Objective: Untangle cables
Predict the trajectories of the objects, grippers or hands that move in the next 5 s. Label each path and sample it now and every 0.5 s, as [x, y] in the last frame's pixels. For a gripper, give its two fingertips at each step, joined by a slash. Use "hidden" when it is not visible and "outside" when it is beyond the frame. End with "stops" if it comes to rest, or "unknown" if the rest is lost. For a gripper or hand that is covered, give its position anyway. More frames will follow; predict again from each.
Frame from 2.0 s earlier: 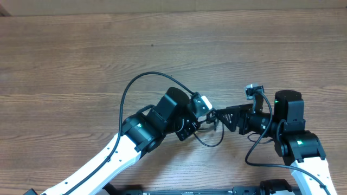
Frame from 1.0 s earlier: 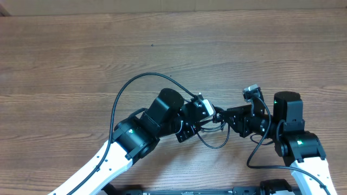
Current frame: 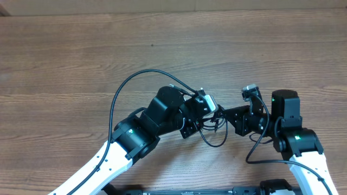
tangled black cables: [214, 125] [216, 124] [218, 124] [213, 125] [206, 124] [211, 122] [216, 122] [218, 121] [219, 118] [221, 114] [223, 115]
robot's left gripper: [209, 109]/[209, 109] [204, 112]/[204, 112] [203, 113]/[203, 113] [201, 112]/[201, 112] [200, 111]/[200, 112] [207, 109]/[207, 110] [214, 109]/[214, 109] [216, 110]/[216, 110] [220, 106]/[220, 106] [224, 100]/[224, 100] [231, 106]/[231, 106]
robot's right gripper: [223, 113]/[223, 113] [224, 113]/[224, 113] [241, 114]/[241, 114] [260, 121]/[260, 121] [261, 115]/[261, 116] [234, 112]/[238, 112] [231, 114]/[234, 112] stops

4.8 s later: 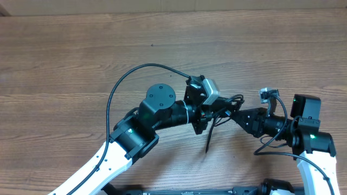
tangled black cables: [223, 114] [224, 117] [227, 118] [234, 118] [230, 112] [226, 109] [207, 113] [204, 114] stops
robot's left gripper: [230, 103]/[230, 103] [233, 107]/[233, 107] [234, 108]/[234, 109] [232, 107]/[232, 107] [218, 97]/[218, 97] [208, 93]/[208, 93] [208, 93]/[208, 93] [208, 93]/[208, 93] [209, 92]/[209, 92] [213, 94]/[213, 94] [213, 95]/[213, 95]
robot's right gripper: [231, 115]/[235, 114] [234, 114]/[239, 113] [243, 114]/[251, 116] [251, 116]/[262, 122] [255, 117]/[267, 126] [254, 114]/[275, 130] [241, 109]/[261, 119] [226, 120]/[239, 113] [213, 134]/[221, 116] [211, 135]/[217, 115] [207, 138]/[210, 118]

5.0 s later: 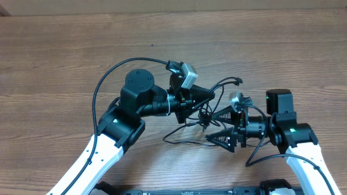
tangled black cables: [205, 116] [199, 119] [198, 118] [199, 115] [197, 113] [196, 113] [194, 114] [192, 114] [190, 111] [189, 107] [186, 103]
robot's left gripper: [213, 95]/[213, 95] [213, 94]/[213, 94] [212, 93]/[212, 93] [209, 91]/[209, 91] [208, 92]/[208, 92] [211, 88]/[211, 89] [214, 87]/[214, 87] [214, 79]/[215, 79] [207, 64]/[207, 64] [194, 53]/[194, 53] [185, 47]/[185, 47]
robot's right gripper: [207, 138]/[210, 118] [201, 151]/[198, 127] [197, 158]/[193, 132] [195, 154]/[194, 130] [192, 142]/[197, 119] [192, 142]/[197, 119] [188, 147]/[190, 123] [186, 147]/[190, 124] [186, 147]/[190, 124] [186, 147]/[191, 125] [187, 146]/[195, 125]

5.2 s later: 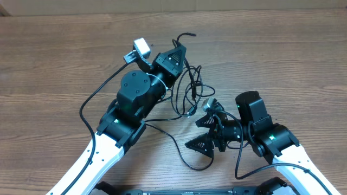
tangled black cables: [184, 102] [184, 105] [185, 106] [185, 106] [180, 105] [173, 105] [162, 106] [159, 108] [158, 111] [152, 113] [145, 114]
robot's left gripper: [184, 48]/[184, 48] [186, 56]/[186, 56] [191, 55]/[191, 55] [183, 48]/[183, 48] [165, 40]/[165, 40] [143, 40]/[143, 40] [139, 46]/[140, 46] [144, 67]/[144, 67] [120, 71]/[121, 70] [93, 77]/[93, 76] [79, 97]/[94, 71]
robot's right gripper: [187, 145]/[195, 125] [188, 122]/[205, 109] [193, 112]/[215, 107] [197, 117]/[219, 114] [202, 118]/[226, 116] [203, 118]/[227, 116] [201, 116]/[225, 114] [196, 115]/[218, 113] stops

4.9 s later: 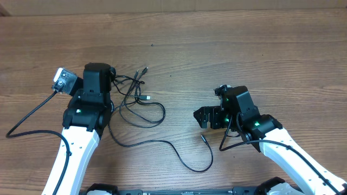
tangled black cables: [145, 114] [145, 114] [145, 114] [145, 114] [145, 114] [145, 114] [145, 114] [144, 114] [144, 114] [143, 113] [138, 109]
robot's left gripper: [79, 95]/[93, 69] [94, 103]/[114, 83] [118, 111]/[140, 97] [119, 114]/[140, 100] [117, 111]/[137, 102] [116, 111]/[137, 102] [116, 106]/[132, 99] [119, 110]/[131, 106] [126, 109]/[126, 109] [124, 100]/[124, 100] [124, 69]/[125, 69]

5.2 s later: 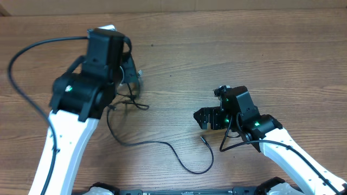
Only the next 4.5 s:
tangled black cables: [137, 107] [136, 102] [136, 102] [136, 103] [136, 103] [138, 102] [140, 100] [146, 99] [153, 99] [167, 101]
robot's left gripper: [120, 61]/[121, 61] [114, 45]/[114, 45] [112, 48]/[112, 48] [111, 50]/[112, 50] [113, 49]/[113, 49] [130, 40]/[130, 40] [145, 40]/[146, 40] [150, 41]/[150, 41] [143, 50]/[143, 50] [136, 58]/[137, 58]
robot's right gripper: [196, 116]/[218, 113] [196, 116]/[218, 113] [196, 117]/[218, 114] [193, 114]/[215, 108] [174, 114]/[184, 94] [152, 116]/[160, 89] [148, 94]/[161, 74] [156, 82]/[156, 82] [193, 64]/[193, 64] [231, 54]/[231, 54]

